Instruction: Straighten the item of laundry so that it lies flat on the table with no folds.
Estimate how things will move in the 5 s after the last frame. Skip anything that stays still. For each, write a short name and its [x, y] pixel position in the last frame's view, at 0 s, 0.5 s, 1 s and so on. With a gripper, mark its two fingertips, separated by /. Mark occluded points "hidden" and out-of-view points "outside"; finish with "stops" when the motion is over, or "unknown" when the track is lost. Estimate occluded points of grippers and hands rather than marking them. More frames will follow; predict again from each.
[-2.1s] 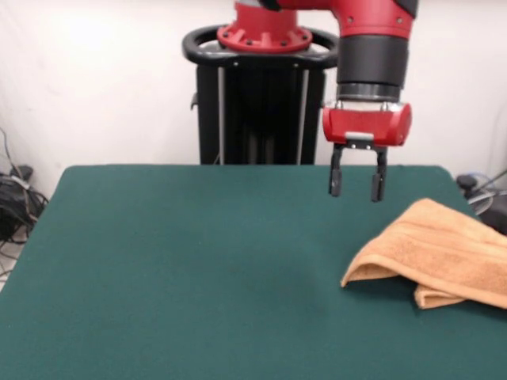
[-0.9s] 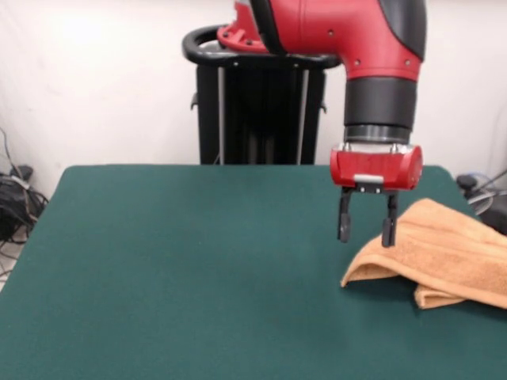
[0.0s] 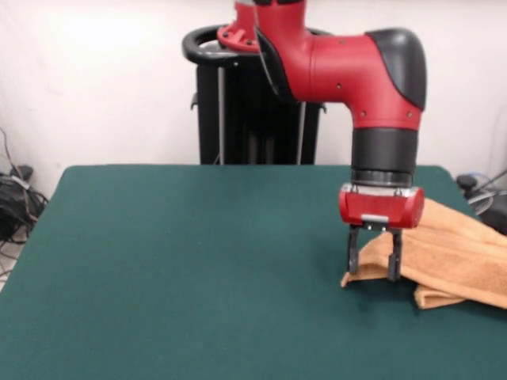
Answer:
gripper: [388, 278]/[360, 273] [392, 282]/[365, 276] [396, 267]/[370, 261] [391, 252]/[364, 246] [388, 244]/[361, 238] [376, 246]/[351, 239] [371, 243]/[348, 235] [372, 241]/[350, 234] [369, 242]/[347, 235] [359, 241]/[355, 240] [356, 239]/[356, 239]

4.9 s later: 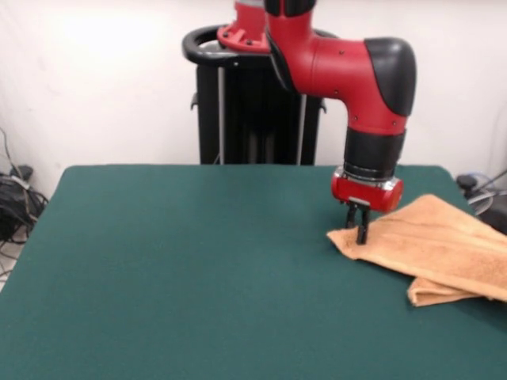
orange towel: [436, 249] [436, 246] [429, 243] [404, 234] [336, 216] [269, 190] [238, 167] [237, 171] [243, 182] [259, 176] [287, 150]
gripper: [357, 240]/[357, 240] [357, 227]/[357, 227] [352, 209]/[352, 209] [318, 178]/[318, 178] [281, 132]/[281, 132] [253, 85]/[253, 85] [240, 49]/[240, 49] [237, 54]/[237, 54] [250, 83]/[250, 83] [283, 76]/[283, 76] [299, 37]/[299, 37]

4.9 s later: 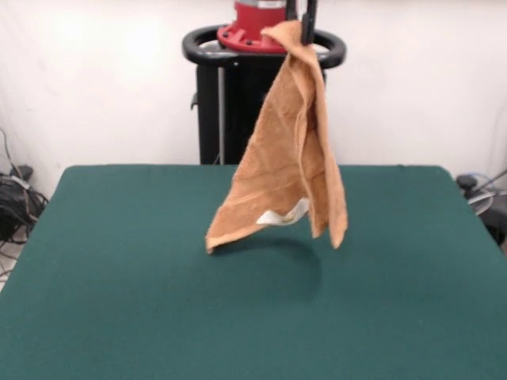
orange towel: [287, 154] [287, 131] [282, 131] [292, 133] [287, 135] [285, 140] [280, 145] [268, 161] [266, 183] [266, 196] [263, 204]
gripper: [298, 49]/[298, 49] [293, 14]/[293, 14] [289, 7]/[289, 7] [299, 7]/[299, 7] [293, 4]/[293, 4] [290, 4]/[290, 4] [278, 8]/[278, 8] [268, 37]/[268, 37] [262, 71]/[262, 71] [260, 88]/[260, 88] [256, 103]/[256, 103]

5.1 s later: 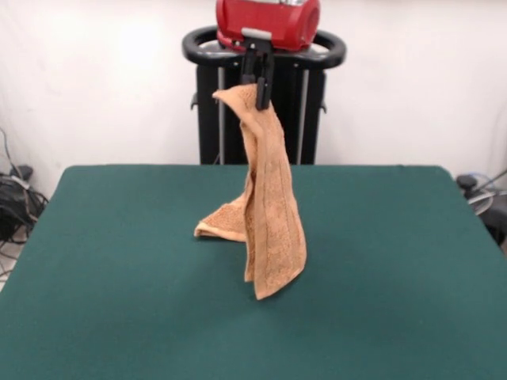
orange towel: [262, 205] [262, 210] [261, 211] [262, 211] [289, 205] [321, 207] [329, 211] [331, 220] [344, 221] [358, 217] [368, 221]
gripper: [254, 108]/[254, 108] [254, 122]/[254, 122] [254, 121]/[254, 121] [262, 121]/[262, 121] [330, 119]/[330, 119] [372, 122]/[372, 122] [379, 133]/[379, 133] [390, 158]/[390, 158] [413, 166]/[413, 166] [431, 151]/[431, 151] [448, 132]/[427, 129]

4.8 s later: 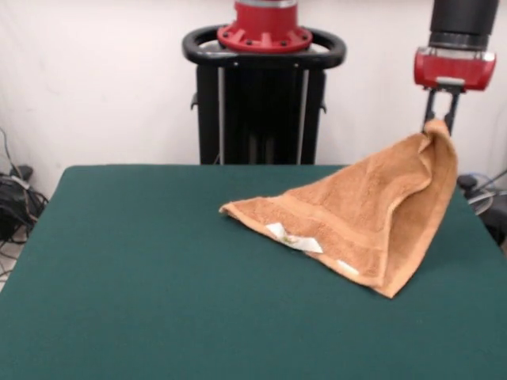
orange towel: [368, 214] [368, 231] stops
gripper: [444, 135]/[432, 133] [450, 136]/[421, 133] [450, 141]/[421, 138] [443, 139]/[413, 136] [409, 150]/[379, 147] [379, 181]/[351, 175] [379, 207]/[352, 201] [388, 221]/[360, 214] [393, 237]/[364, 230] [393, 249]/[364, 243] [399, 249]/[371, 243]

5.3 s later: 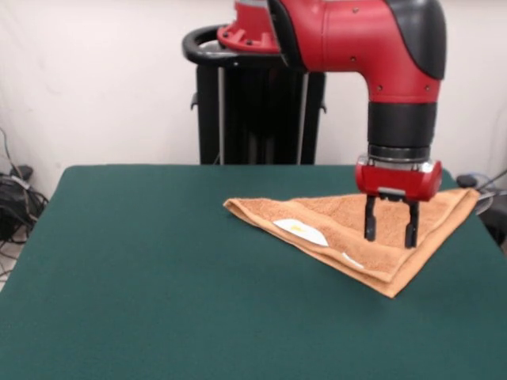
gripper: [405, 246]/[376, 240] [414, 244]/[386, 239] [413, 248]/[387, 242] [407, 257]/[382, 252] [407, 257]/[382, 252] [407, 257]/[382, 252] [394, 256]/[387, 255] stops

